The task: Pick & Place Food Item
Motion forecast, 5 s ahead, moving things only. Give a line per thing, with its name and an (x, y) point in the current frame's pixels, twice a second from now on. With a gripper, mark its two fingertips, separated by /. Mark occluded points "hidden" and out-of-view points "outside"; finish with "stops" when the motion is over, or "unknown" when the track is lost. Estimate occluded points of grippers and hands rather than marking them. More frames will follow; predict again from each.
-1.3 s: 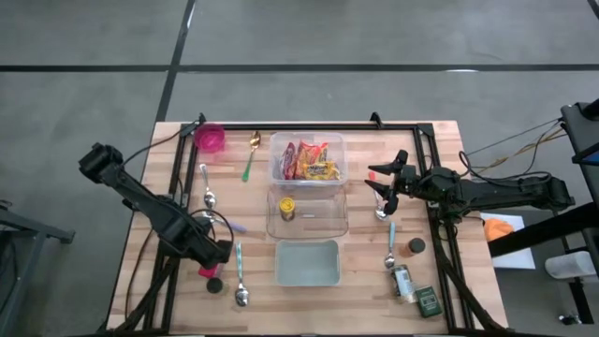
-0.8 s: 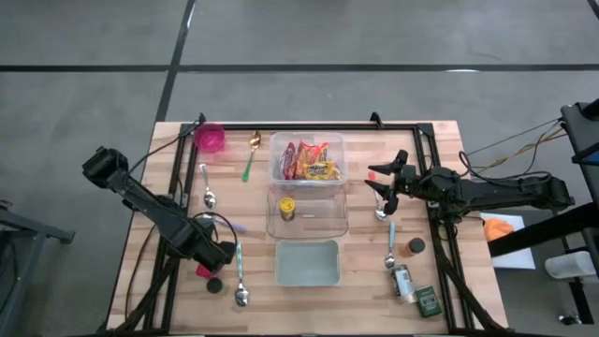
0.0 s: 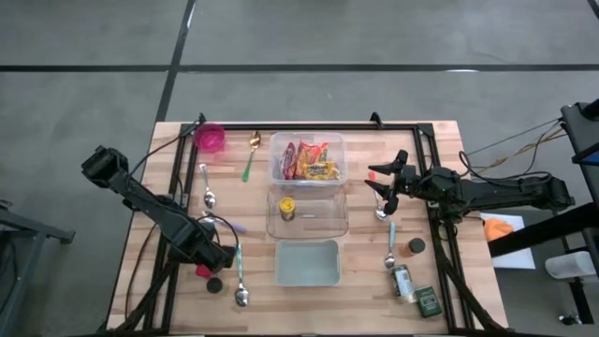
red-capped spice container: (208, 270) (207, 269) (206, 268) (206, 268) hidden (251, 211) (266, 213) (278, 216) (278, 221) stops
robot's left gripper: (198, 261)/(219, 265) (202, 262)/(215, 264) (202, 262)/(214, 264) (202, 257)/(215, 259) (220, 230)/(232, 236) (242, 207)/(251, 217) (266, 201)/(271, 214) (284, 203)/(287, 217) (284, 211)/(287, 224) (283, 216)/(286, 228) (283, 213)/(286, 231)

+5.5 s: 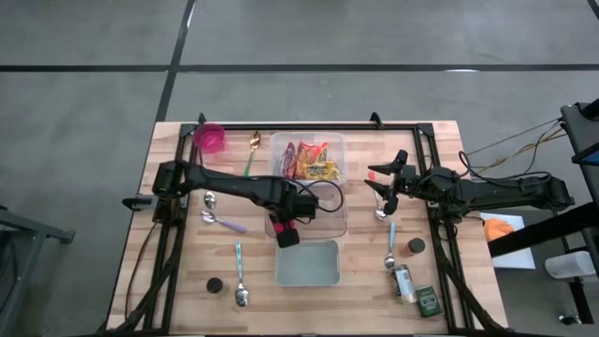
robot's left gripper: (282, 210)/(288, 233) (266, 199)/(277, 222) (230, 214)/(250, 232) (209, 248)/(235, 257) (200, 279)/(227, 282) (200, 289)/(227, 294) (201, 282)/(227, 287) (204, 280)/(227, 285) stops

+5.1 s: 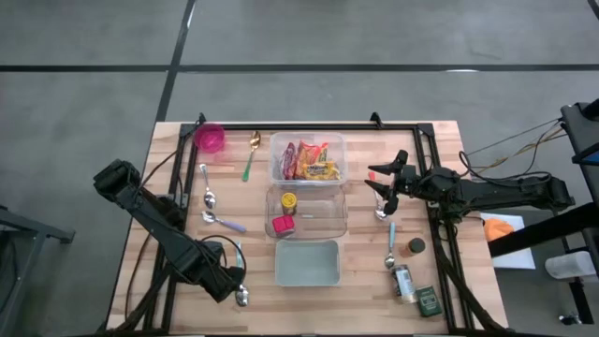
green spice jar with black cap: hidden hidden hidden hidden hidden hidden (237, 246) (250, 226) (271, 213) (274, 207) hidden
robot's left gripper: (207, 281)/(224, 284) (204, 284)/(226, 289) (204, 284)/(224, 289) (208, 285)/(220, 287) (207, 284)/(220, 287) (209, 279)/(222, 281) (221, 249)/(231, 253) (239, 222)/(246, 229) (260, 206)/(267, 215) (256, 200)/(264, 208) (260, 194)/(268, 202)

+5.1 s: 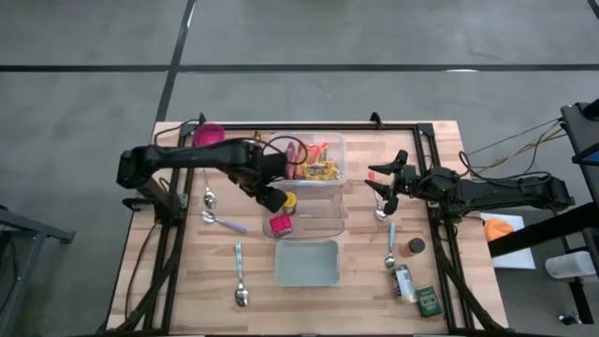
robot's left gripper: (260, 195)/(269, 202) (263, 197)/(272, 204) (265, 197)/(274, 204) (264, 196)/(276, 206) (266, 194)/(280, 205) (276, 191)/(286, 206) (268, 203)/(275, 224) (249, 199)/(250, 222) (233, 195)/(231, 219) (228, 194)/(226, 217) (228, 195)/(226, 217)

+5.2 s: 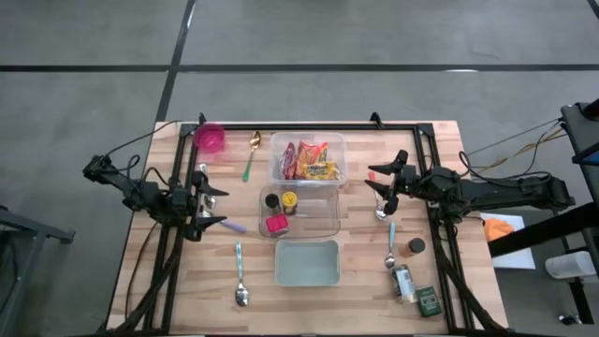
robot's right gripper: (364, 180)/(367, 168) (364, 180)/(367, 168) (364, 180)/(367, 168) (364, 180)/(367, 168) (360, 189)/(363, 179) (374, 208)/(381, 199) (395, 228)/(405, 219) (417, 245)/(429, 239) (416, 249)/(427, 243) (411, 248)/(427, 239) (407, 249)/(423, 240)

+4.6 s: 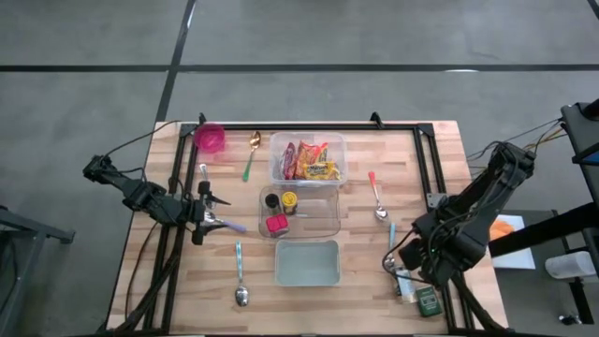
brown spice jar with black cap: hidden hidden hidden hidden hidden (407, 240) (387, 223) (356, 202) (332, 197) (320, 204) hidden
robot's right gripper: (410, 249)/(426, 239) (407, 248)/(423, 240) (409, 249)/(419, 243) (408, 249)/(419, 243) (408, 249)/(419, 243) (408, 246)/(418, 239) (390, 227)/(399, 217) (357, 202)/(363, 191) (334, 199)/(339, 188) (318, 206)/(322, 194) (320, 203)/(326, 192)

